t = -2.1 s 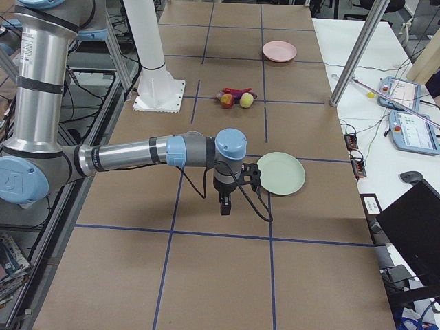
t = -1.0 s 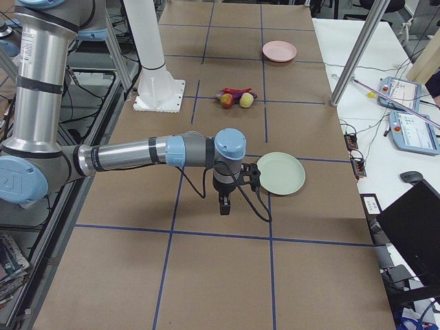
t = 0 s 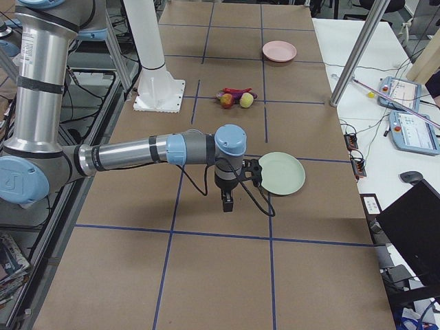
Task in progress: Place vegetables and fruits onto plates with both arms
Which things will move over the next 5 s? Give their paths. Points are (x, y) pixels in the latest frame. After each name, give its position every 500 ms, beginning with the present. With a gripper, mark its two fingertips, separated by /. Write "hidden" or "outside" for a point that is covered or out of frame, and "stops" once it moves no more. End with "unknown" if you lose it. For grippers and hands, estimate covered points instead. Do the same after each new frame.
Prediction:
red-yellow pomegranate: (227, 101) (227, 101) (227, 101) (227, 101) (227, 101) (226, 102) (225, 103) (230, 108) (254, 127) (277, 152) (292, 171)
robot's left gripper: outside outside outside outside outside outside outside outside outside/(236, 0) (244, 20)/(240, 22) (241, 54)/(238, 60)
robot's right gripper: (224, 186)/(227, 208) (229, 173)/(233, 194) (238, 128)/(237, 146) (234, 92)/(228, 106) (236, 88)/(228, 99) (232, 94)/(223, 104) (230, 98)/(224, 105) (225, 101)/(219, 109) (250, 119)/(244, 126) (282, 150)/(279, 158) (292, 164)/(290, 175)

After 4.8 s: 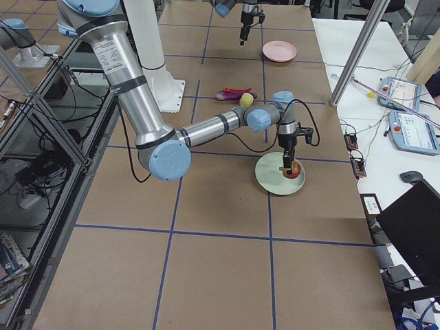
red-yellow pomegranate: (291, 170) (293, 173) (296, 177) stops
purple eggplant: (236, 96) (236, 96) (236, 96) (236, 96) (236, 96) (236, 96) (236, 96) (238, 93) (247, 79) (256, 65) (265, 54)
robot's left gripper: (244, 40)/(240, 44) (233, 69)/(231, 76) (229, 83)/(228, 91) (231, 86)/(230, 94) (231, 87)/(231, 95) (232, 86)/(232, 94) (231, 88)/(231, 96) (229, 92)/(229, 99) (229, 95)/(229, 98) (237, 78)/(237, 80) (257, 52)/(258, 54)
robot's right gripper: (291, 164)/(289, 173) (291, 162)/(289, 174) (288, 160)/(286, 172) (285, 158)/(283, 171) (283, 158)/(281, 170) (282, 157)/(279, 170) (281, 156)/(278, 168) (280, 156)/(278, 168) (280, 155)/(277, 168) (273, 139)/(269, 152) (257, 101)/(249, 114)

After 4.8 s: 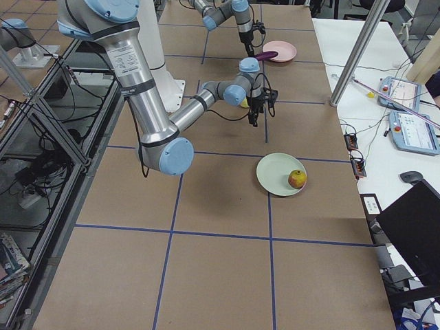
yellow-green peach: (246, 100) (246, 100) (246, 100) (246, 100) (258, 115) (270, 131) (283, 147) (285, 157) (283, 165) (281, 172) (281, 173)
purple eggplant: (262, 56) (269, 51) (276, 45) (283, 39) (284, 41) (285, 44) stops
red chili pepper: hidden hidden hidden (235, 89) (235, 89) (235, 89) (235, 89) (236, 89) (237, 88) (239, 87) (254, 75)
robot's left gripper: (249, 61)/(250, 63) (261, 46)/(262, 48) (266, 42)/(268, 44) (275, 40)/(276, 42) (279, 44)/(280, 47) (276, 46)/(278, 53) (260, 65)/(263, 71) (246, 78)/(249, 86) (234, 84)/(236, 93) (235, 86)/(235, 88) (257, 59)/(258, 60)
robot's right gripper: (262, 115)/(256, 128) (256, 91)/(247, 102) (256, 92)/(245, 101) (251, 94)/(240, 102) (251, 93)/(243, 100) (267, 104)/(259, 112) (284, 137)/(278, 147) (286, 157)/(281, 166) (286, 149)/(279, 162) (284, 138)/(277, 151) (275, 131)/(268, 146)

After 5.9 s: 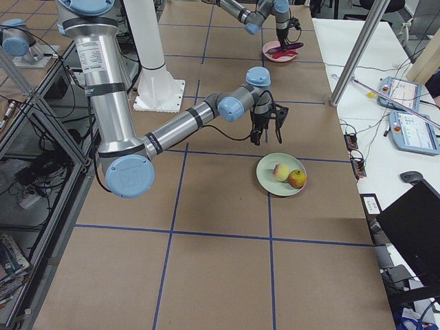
robot's left gripper: (281, 49)/(282, 52) (270, 36)/(274, 42) (255, 18)/(255, 24) outside/(247, 5) outside outside outside stops
robot's right gripper: (265, 129)/(258, 144) (260, 127)/(252, 141) (256, 145)/(251, 161) (248, 164)/(247, 184) (228, 183)/(228, 205) (217, 192)/(217, 215) stops

